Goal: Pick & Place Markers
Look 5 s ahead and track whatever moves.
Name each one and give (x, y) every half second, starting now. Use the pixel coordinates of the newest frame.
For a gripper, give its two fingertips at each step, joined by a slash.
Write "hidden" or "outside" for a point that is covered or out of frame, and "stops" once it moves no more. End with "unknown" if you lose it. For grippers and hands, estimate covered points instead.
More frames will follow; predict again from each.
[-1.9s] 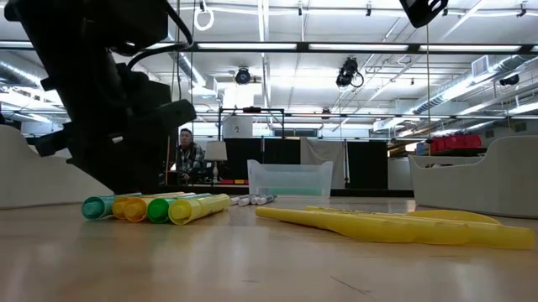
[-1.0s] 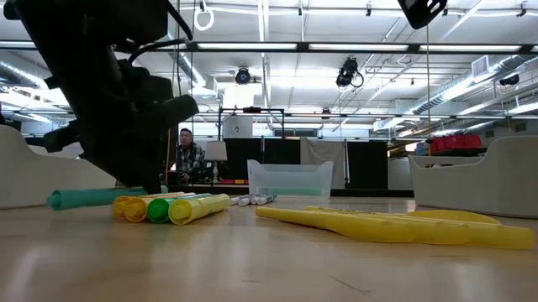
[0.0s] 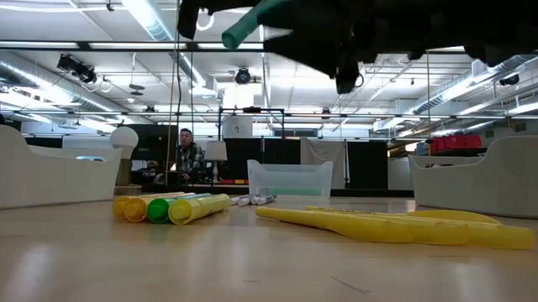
teal highlighter: (256, 17) (255, 18) (254, 20) (281, 49) (308, 79) (304, 116) (300, 154) (296, 191) stops
robot's left gripper: outside (277, 0)/outside (277, 0)/outside outside (186, 86)/(197, 84) (194, 93)/(204, 93) (195, 94)/(205, 93) (195, 97)/(204, 96) (200, 95)/(210, 92) (206, 74)/(215, 69) (195, 85)/(203, 76)
robot's right gripper: (263, 22)/(267, 44) (254, 18)/(259, 42) (253, 13)/(254, 23) (274, 65)/(277, 69) (305, 86)/(307, 86) (287, 155)/(287, 154) (302, 181)/(302, 179) (301, 163)/(303, 160) (301, 71)/(301, 72) outside (354, 35)/(351, 40)

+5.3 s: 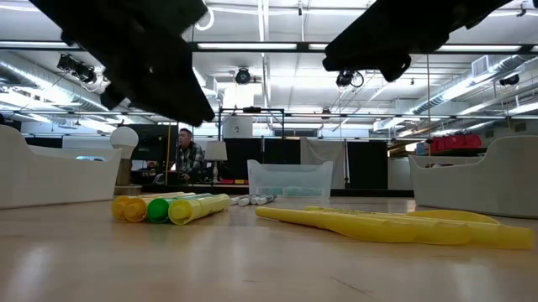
slim yellow highlighter: (429, 228) (429, 228) (429, 228) (429, 228) (424, 227) (418, 226) (409, 225) stops
slim yellow highlighter: (414, 220) (414, 220) (414, 220) (414, 220) (414, 220) (415, 220) (417, 219) (413, 217) (398, 113) hidden hidden
robot's left gripper: (201, 123)/(212, 117) (228, 134)/(240, 128) (247, 115)/(267, 104) (260, 100)/(279, 88) (265, 96)/(284, 81) stops
robot's right gripper: (329, 55)/(327, 66) (317, 63)/(317, 77) (329, 73)/(326, 86) (391, 130)/(366, 141) (414, 218)/(386, 208) (410, 202)/(386, 198) (409, 219)/(397, 215) (415, 228)/(410, 224) (383, 136)/(383, 138) (483, 116)/(484, 116) (491, 159)/(491, 159)

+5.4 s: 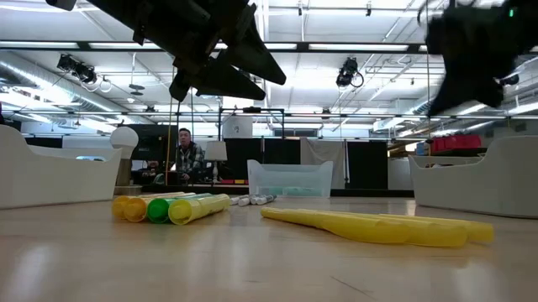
orange highlighter: (145, 205) (145, 205) (145, 205) (145, 205) (145, 205) (140, 205) (138, 203) (155, 179) (221, 68) (261, 2) hidden
orange highlighter: (157, 206) (157, 206) (157, 206) (157, 206) (157, 206) (163, 207) (184, 208) (206, 209) (205, 209) (195, 208) (195, 208)
green highlighter: (178, 207) (178, 207) (178, 207) (178, 207) (178, 207) (195, 208) (227, 209) (253, 211) (242, 210) (236, 210) (238, 210)
thick yellow highlighter: (200, 208) (200, 208) (200, 208) (200, 208) (200, 208) (216, 209) (248, 210) (274, 212) (264, 212) (257, 211) (259, 211)
slim yellow highlighter: (338, 225) (338, 225) (338, 225) (338, 225) (338, 225) (338, 225) (336, 226) (334, 228) (334, 228) (334, 228) (357, 228)
robot's left gripper: (264, 95)/(283, 80) (261, 66)/(278, 50) (164, 92)/(177, 85) (140, 171)/(167, 165) (148, 188)/(172, 182) (155, 197)/(179, 191) (151, 203)/(170, 199) (173, 191)/(179, 190) (259, 65)/(263, 59) outside outside
robot's right gripper: (428, 116)/(428, 116) outside (380, 56)/(379, 57) (377, 52)/(376, 53) (377, 52)/(376, 53) (377, 52)/(376, 53) (377, 53)/(377, 54) (366, 75)/(366, 76) (334, 84)/(334, 89) outside/(273, 1) outside

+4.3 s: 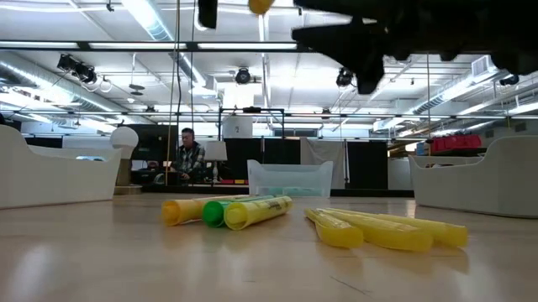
orange highlighter: (261, 2) hidden (61, 221) (61, 221) (61, 221) (77, 168) (166, 84) (270, 84) (292, 93) (314, 103) (326, 105)
orange highlighter: (204, 209) (188, 207) (205, 209) (203, 209) (192, 207) (200, 208) (203, 209) (198, 208) (196, 208) stops
slim yellow highlighter: (334, 228) (341, 228) (380, 227) stops
slim yellow highlighter: (377, 230) (383, 230) (414, 231) stops
slim yellow highlighter: (401, 226) (405, 227) (424, 227) stops
robot's left gripper: outside outside outside outside outside outside (142, 81)/(134, 70) (218, 90)/(218, 84) (221, 88)/(221, 81) (224, 91)/(224, 79) (208, 149)/(208, 149)
robot's right gripper: (296, 6)/(294, 37) outside (271, 8)/(272, 12) (294, 12)/(294, 13) (293, 20)/(293, 21) (296, 35)/(296, 36) outside/(284, 11) (306, 64)/(295, 80) (310, 93)/(305, 98) (322, 103)/(320, 106) (359, 100)/(360, 100)

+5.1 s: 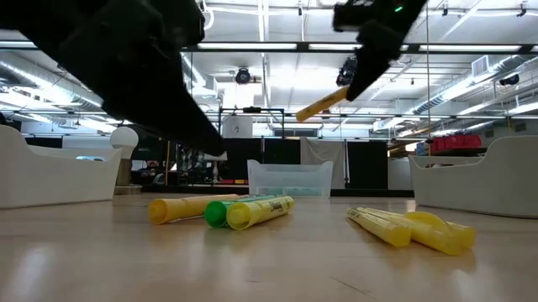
orange highlighter: (325, 102) (303, 159) (293, 180) (290, 185) (287, 190) stops
robot's left gripper: (221, 151)/(224, 148) (260, 116)/(267, 109) (260, 115)/(267, 109) (259, 115)/(267, 108) (229, 86)/(235, 74) (209, 79)/(218, 67) (224, 167)/(242, 163) (226, 187)/(244, 185) (223, 197)/(241, 197) (216, 206)/(221, 206) (216, 173)/(218, 173)
robot's right gripper: (349, 101)/(349, 101) (315, 157)/(315, 156) (311, 177)/(312, 176) (307, 160)/(309, 159) (296, 63)/(295, 64) (408, 15)/(406, 16) (384, 35)/(378, 48) stops

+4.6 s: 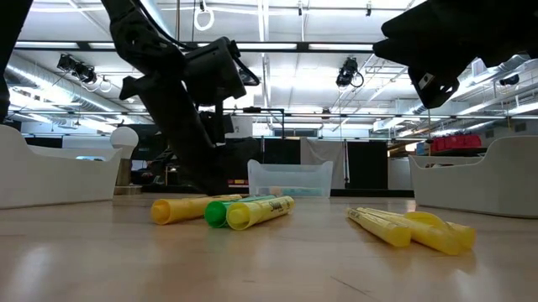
robot's left gripper: (216, 207)/(219, 207) (211, 154)/(214, 153) (82, 86)/(85, 85) (13, 154)/(18, 155) (18, 180)/(24, 181) (14, 175)/(32, 179) (92, 132)/(109, 128) (196, 76)/(208, 66) (216, 147)/(231, 143) (221, 148)/(237, 143) (222, 147)/(237, 142)
robot's right gripper: (385, 34)/(377, 51) (385, 34)/(377, 50) (385, 34)/(377, 50) (385, 34)/(377, 50) (381, 36)/(374, 52) (381, 36)/(374, 53) (377, 39)/(370, 55) (366, 35)/(360, 51) (332, 8)/(329, 23) (353, 74)/(353, 104) (392, 183)/(400, 194)

